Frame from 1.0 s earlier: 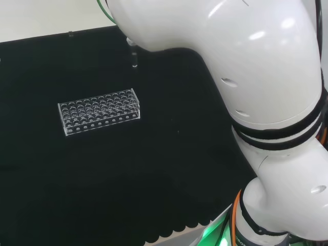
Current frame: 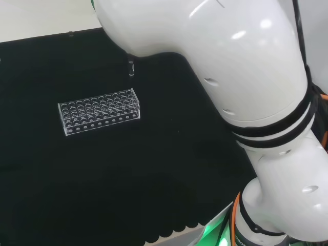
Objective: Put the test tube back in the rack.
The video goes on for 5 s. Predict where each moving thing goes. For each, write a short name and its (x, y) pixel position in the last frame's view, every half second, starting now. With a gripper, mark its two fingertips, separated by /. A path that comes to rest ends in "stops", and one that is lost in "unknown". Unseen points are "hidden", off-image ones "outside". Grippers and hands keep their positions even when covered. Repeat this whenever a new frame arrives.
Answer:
clear test tube: (131, 62) (131, 67) (125, 72) (126, 75) (127, 77) (127, 79) (127, 80) (128, 81) (128, 83) (128, 84) (127, 85)
robot gripper: (129, 54)/(131, 50) (130, 58)/(132, 54) (124, 61)/(127, 57) (125, 64)/(127, 60) (126, 66)/(128, 62) (126, 68)/(128, 64) (126, 68)/(128, 64) (126, 69)/(129, 65) (127, 71)/(129, 67) (126, 72)/(129, 68) (125, 73)/(128, 69)

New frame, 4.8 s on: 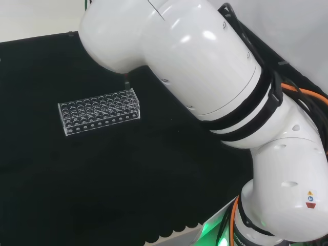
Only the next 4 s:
clear test tube: (127, 85) (127, 86) (128, 88) (128, 91) (129, 93) stops
robot gripper: (125, 73)/(128, 69) (125, 74)/(128, 70) (126, 76)/(128, 72) (126, 78)/(129, 74) (127, 82)/(129, 78) (126, 85)/(129, 81) (126, 86)/(129, 82) (125, 87)/(129, 81) (122, 83)/(130, 71)

